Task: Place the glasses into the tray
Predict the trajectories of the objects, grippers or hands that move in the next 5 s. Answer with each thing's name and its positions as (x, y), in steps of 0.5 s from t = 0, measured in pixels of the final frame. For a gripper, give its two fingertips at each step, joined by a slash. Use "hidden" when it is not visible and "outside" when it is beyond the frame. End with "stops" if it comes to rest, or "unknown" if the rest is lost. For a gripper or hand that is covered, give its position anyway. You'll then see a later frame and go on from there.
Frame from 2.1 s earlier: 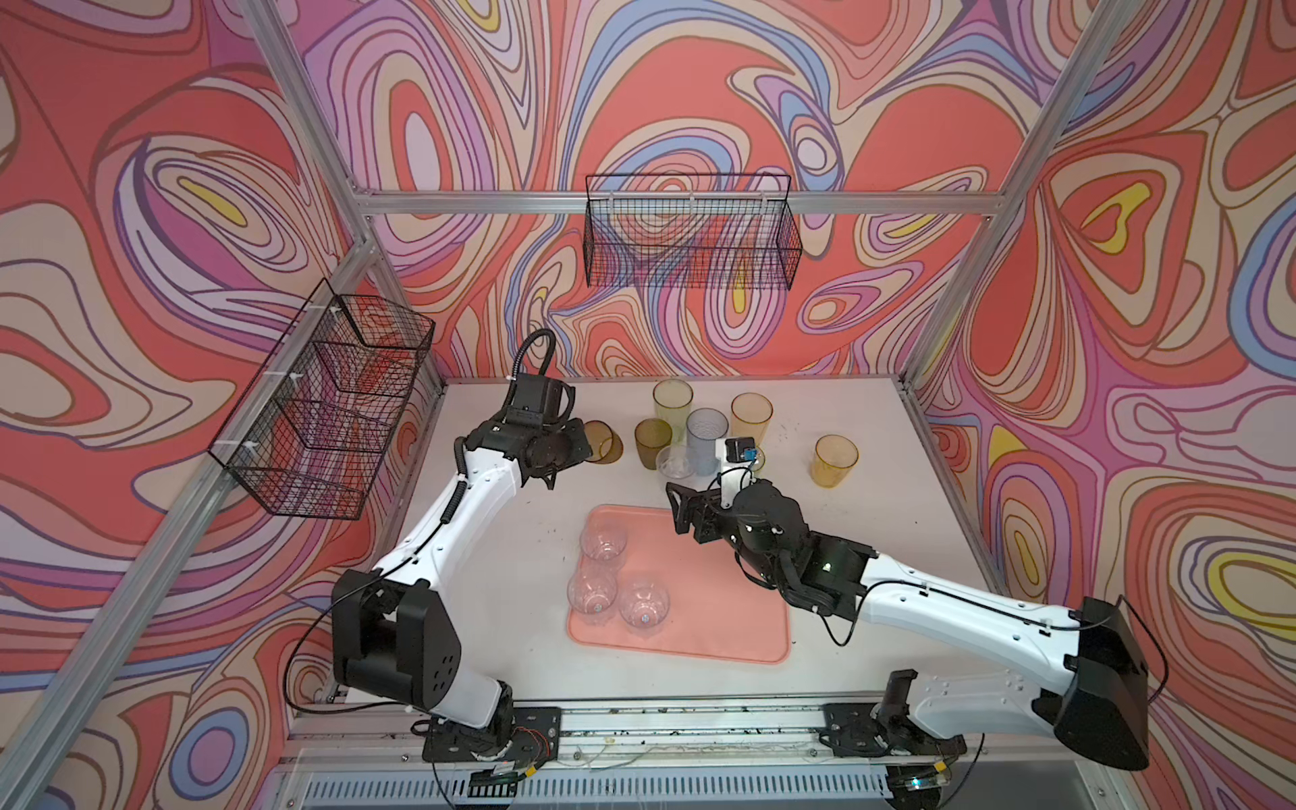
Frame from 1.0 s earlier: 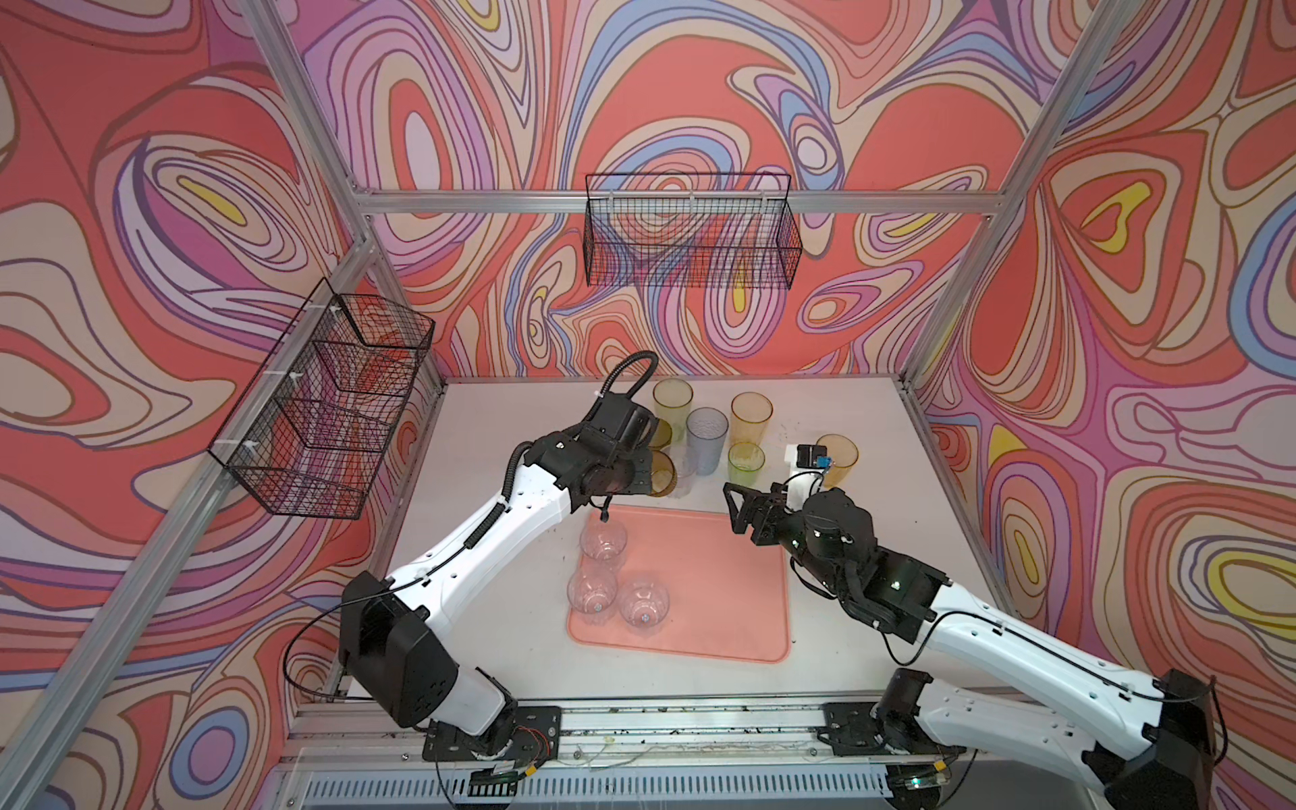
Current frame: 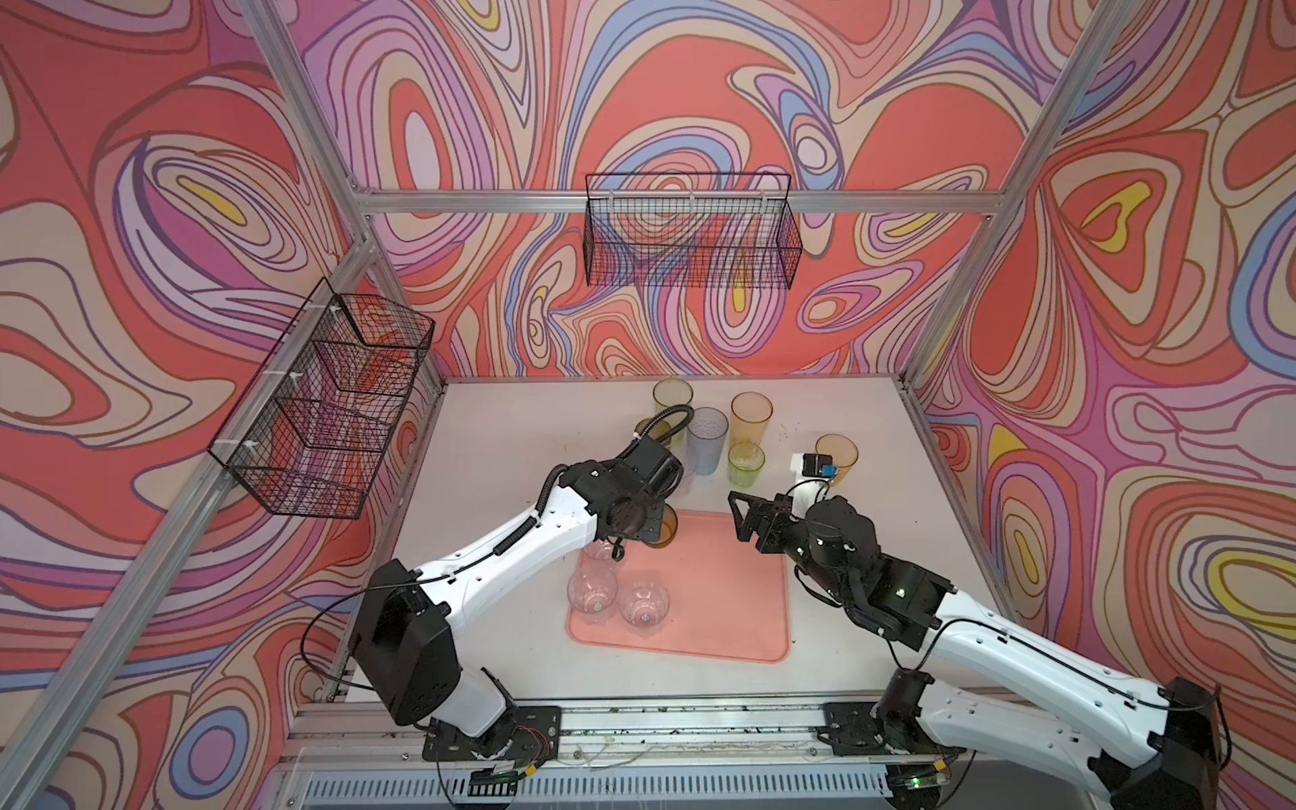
brown glass: (656, 524) (655, 536) (654, 546) (653, 552) stops
robot's left gripper: (636, 521)/(639, 521) (634, 533)/(637, 534) (634, 540)/(637, 541) (636, 547)/(639, 548) (631, 547)/(645, 550) (620, 539)/(660, 547) (629, 512)/(683, 522) (636, 491)/(691, 504) (627, 441)/(681, 437) (626, 422)/(681, 417) (620, 430)/(673, 426)
robot's right gripper: (731, 495)/(772, 498) (729, 496)/(771, 499) (730, 498)/(771, 503) (727, 501)/(769, 505) (728, 502)/(770, 508) (733, 502)/(775, 510) (741, 494)/(784, 508) (729, 476)/(774, 492) (729, 453)/(774, 471) (762, 455)/(808, 474) (766, 458)/(813, 476)

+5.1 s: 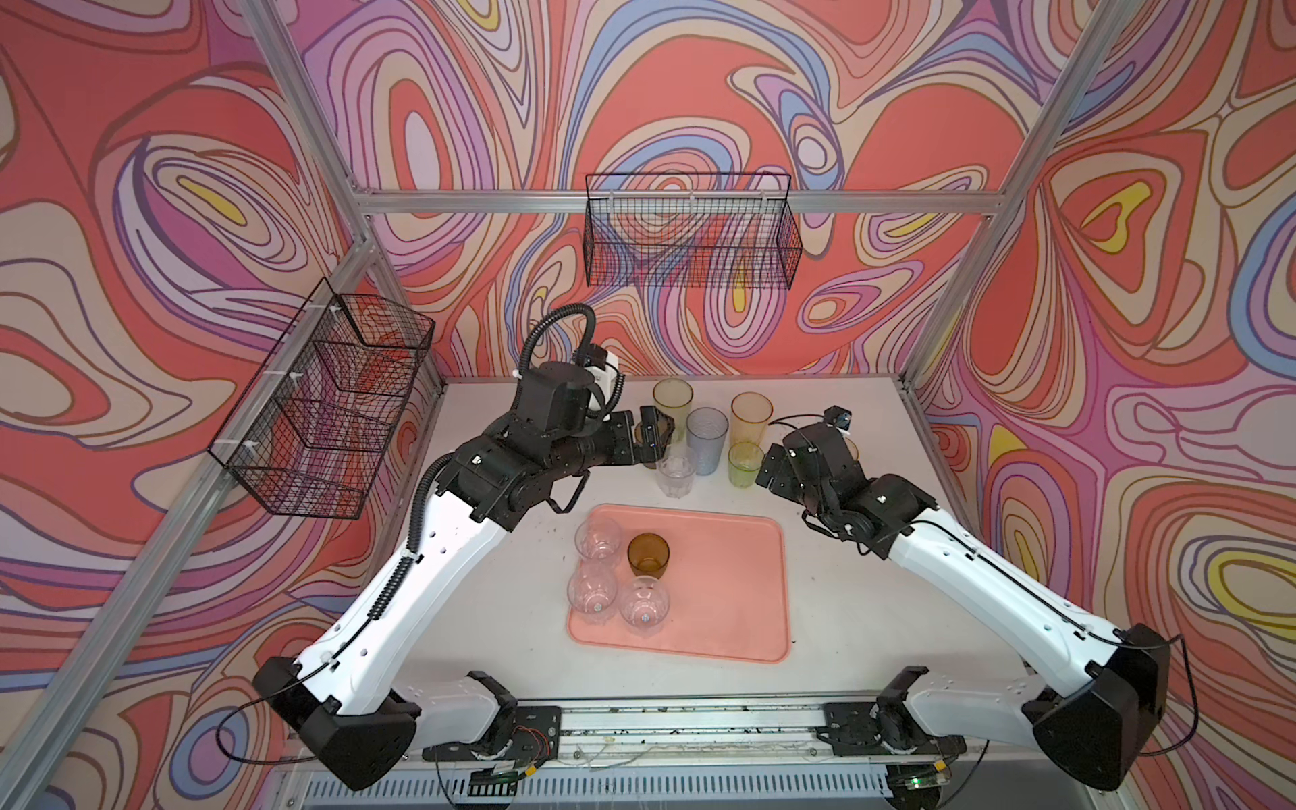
robot's left gripper: (619, 428)/(673, 425) (628, 430)/(680, 427) (630, 450)/(682, 447) (635, 450)/(685, 447) (633, 457)/(684, 455) stops
robot's right gripper: (766, 458)/(813, 476) (771, 456)/(818, 476) (793, 454)/(839, 476) (806, 459)/(848, 482) (809, 451)/(845, 467) (799, 442)/(832, 452) (793, 442)/(821, 448) (798, 449)/(821, 453) (804, 453)/(814, 455) stops

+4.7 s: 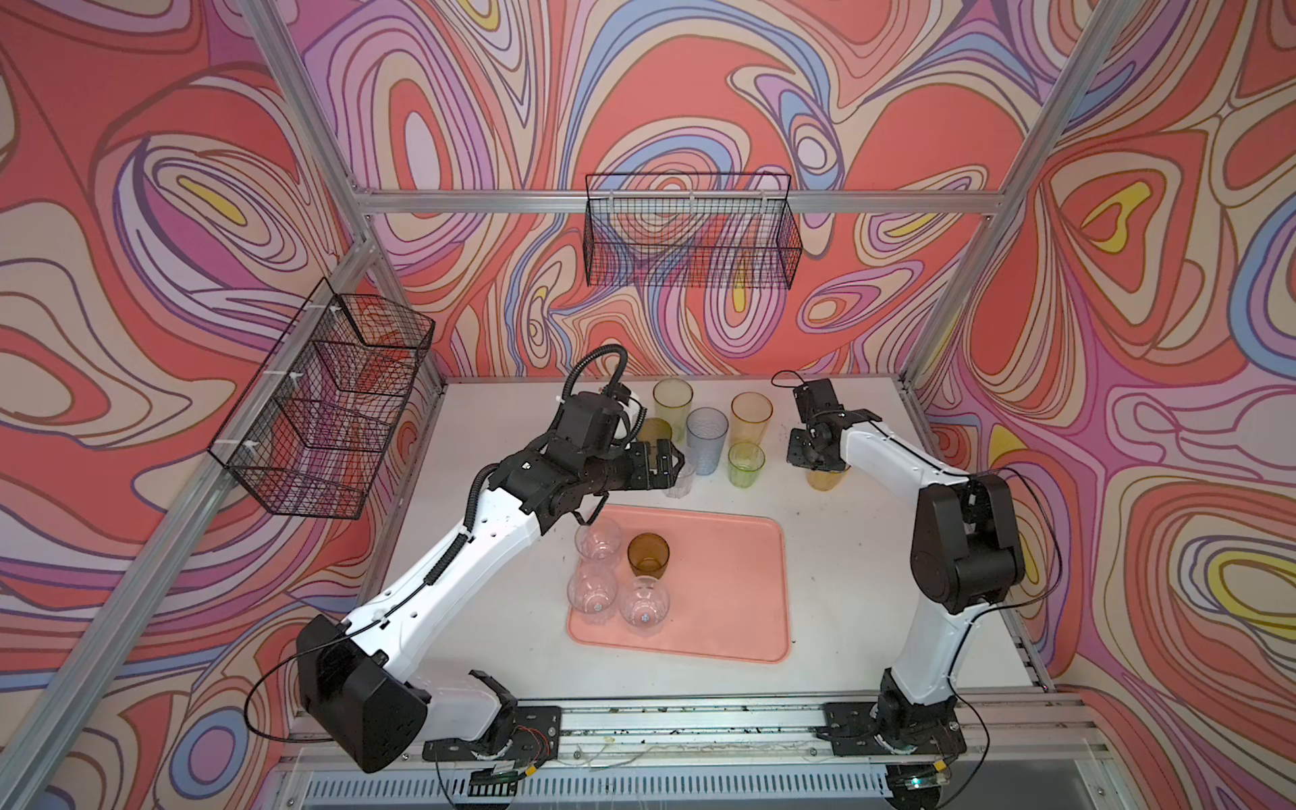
amber yellow glass: (826, 468) (828, 469) (835, 466) (829, 466) (816, 470) (777, 493) (763, 508) (749, 521) (729, 543) (704, 577) (695, 597)
robot's left gripper: (633, 463)/(683, 460) (636, 465)/(685, 461) (648, 473)/(695, 469) (643, 467)/(692, 464) (626, 471)/(676, 470) (609, 493)/(659, 493) (606, 494)/(657, 495) (603, 495)/(654, 495) (599, 500)/(650, 500) (590, 504)/(643, 504) (584, 510)/(636, 509)
robot's right gripper: (808, 457)/(812, 457) (810, 457)/(810, 457) (816, 456)/(816, 456) (818, 452)/(818, 452) (805, 458)/(805, 458) (767, 485)/(767, 485) (752, 498)/(752, 498) (739, 511)/(739, 511) (717, 535)/(717, 535) (694, 568)/(694, 568) (684, 591)/(684, 591)

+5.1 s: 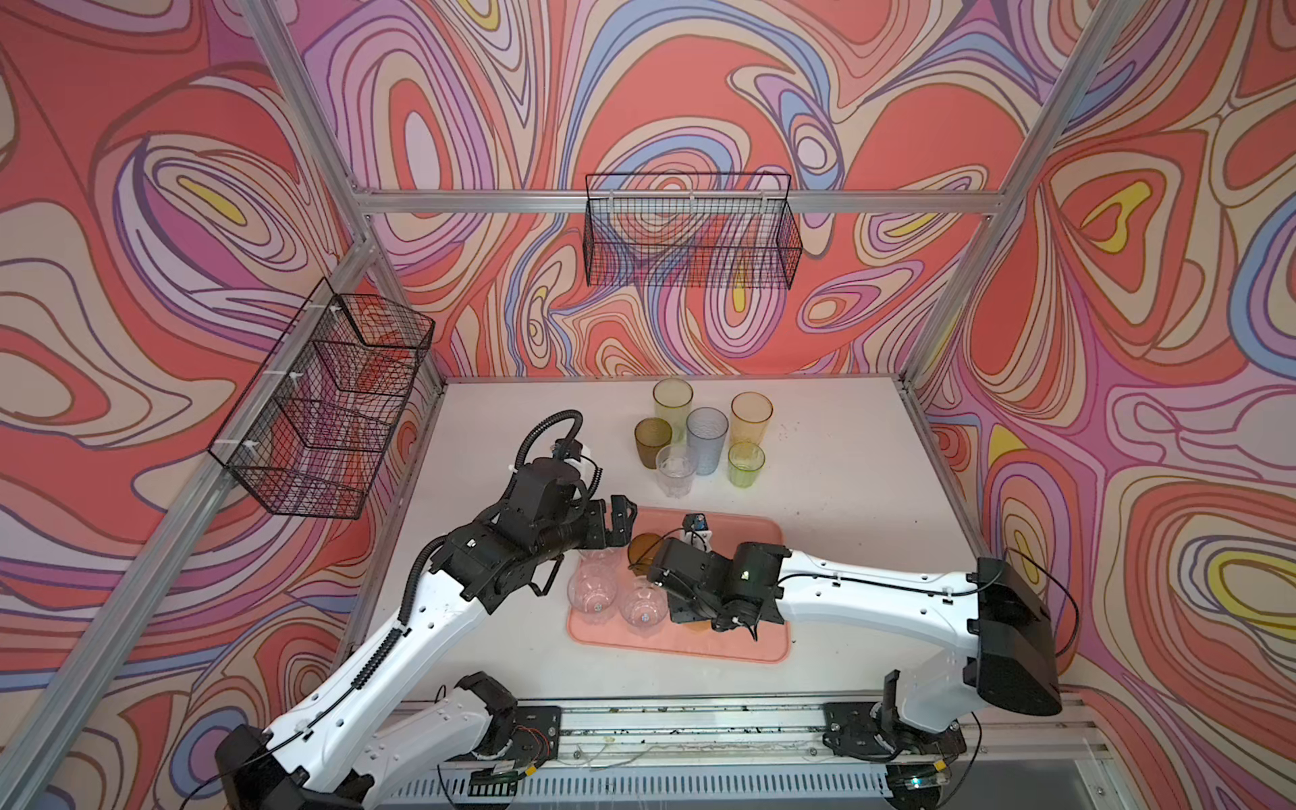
robot's left gripper: (583, 510)/(635, 509) (581, 513)/(633, 511) (581, 513)/(633, 511) (581, 515)/(634, 514) (583, 507)/(635, 507) (588, 497)/(640, 496) (602, 490)/(653, 489) (624, 476)/(669, 475) (634, 471)/(678, 471) (638, 474)/(682, 474) (644, 472)/(680, 471)
robot's right gripper: (685, 595)/(685, 595) (683, 601)/(683, 601) (680, 602)/(680, 602) (679, 598)/(691, 597) (676, 574)/(718, 575) (699, 548)/(743, 548) (726, 550)/(768, 550) (734, 551)/(774, 551) (762, 549)/(805, 554) (805, 533)/(844, 543) (797, 540)/(839, 548)

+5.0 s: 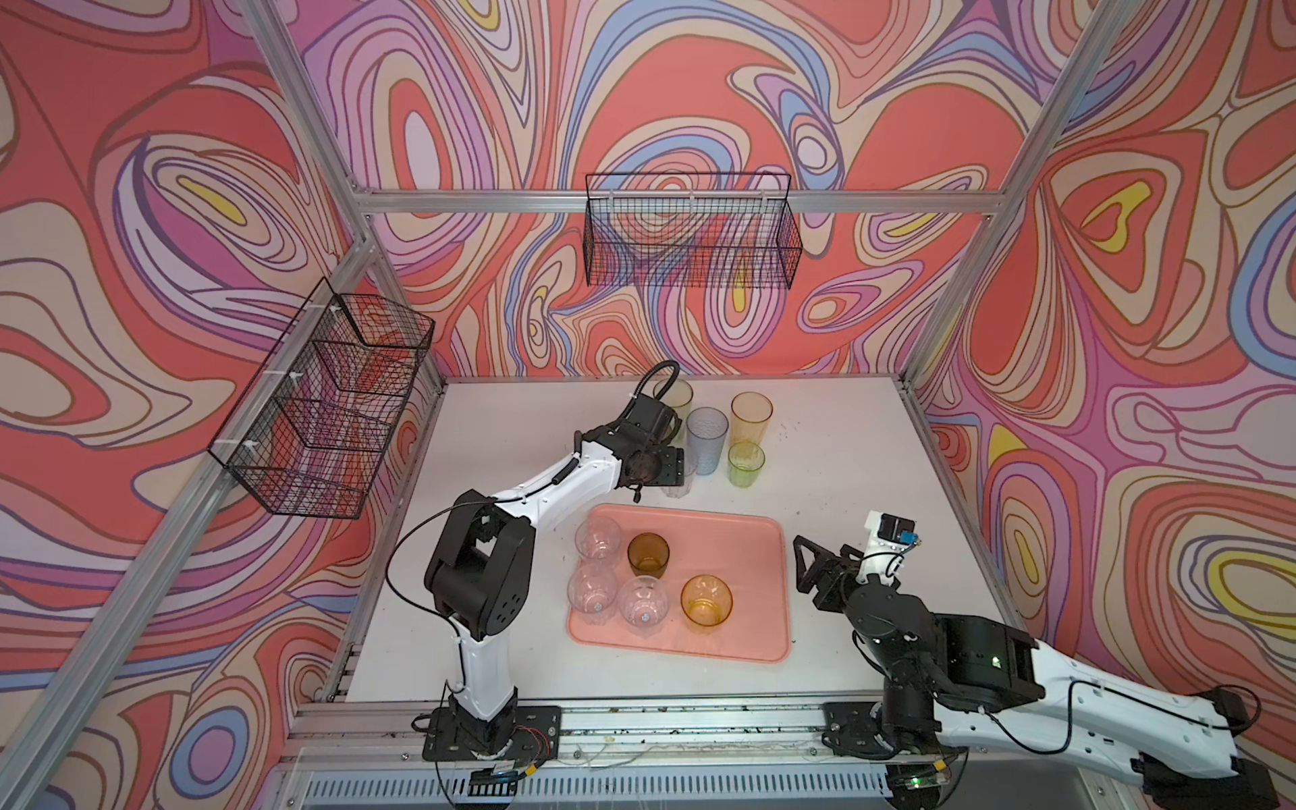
clear glass: (674, 470) (674, 470) (674, 470) (674, 472) (675, 476) (675, 480) (672, 480) (677, 481) (689, 501) (693, 523) (694, 539)
robot's left gripper: (644, 472)/(680, 471) (649, 465)/(674, 463) (649, 464)/(668, 464) (651, 468)/(663, 467) (655, 468)/(659, 468) (654, 471)/(657, 471) (651, 472)/(653, 472) (653, 468)/(656, 468) (666, 488)/(669, 488) (665, 523)/(668, 523) (670, 528)/(673, 529)
robot's right gripper: (797, 540)/(839, 548) (792, 541)/(834, 549) (789, 540)/(831, 549) (787, 540)/(829, 549) (787, 540)/(828, 550) (785, 541)/(827, 551) (780, 541)/(821, 550) (770, 542)/(811, 550) (763, 541)/(803, 549) stops

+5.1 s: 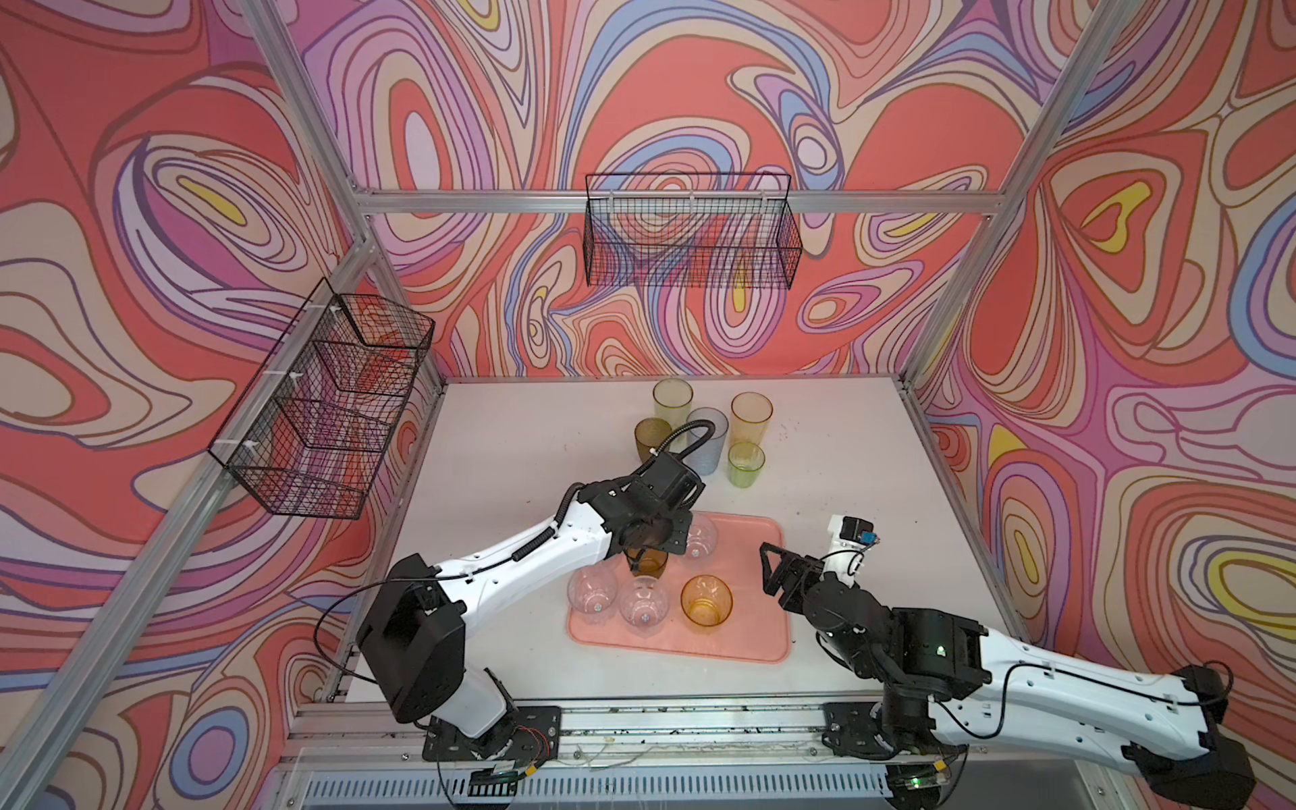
robot's left gripper: (672, 530)/(675, 531) (677, 543)/(681, 544) (672, 544)/(689, 549) (657, 516)/(708, 533) (629, 491)/(684, 509) (604, 494)/(660, 514) (591, 492)/(648, 511) (586, 493)/(643, 512) (595, 496)/(652, 516) (614, 505)/(668, 525) (619, 508)/(673, 529)
robot's right gripper: (763, 546)/(801, 559) (766, 548)/(804, 562) (766, 549)/(804, 563) (761, 552)/(800, 566) (757, 544)/(798, 558) (779, 514)/(819, 531) (785, 489)/(825, 507) (806, 466)/(843, 488) (814, 459)/(848, 482) (805, 459)/(835, 482) (788, 458)/(811, 480)

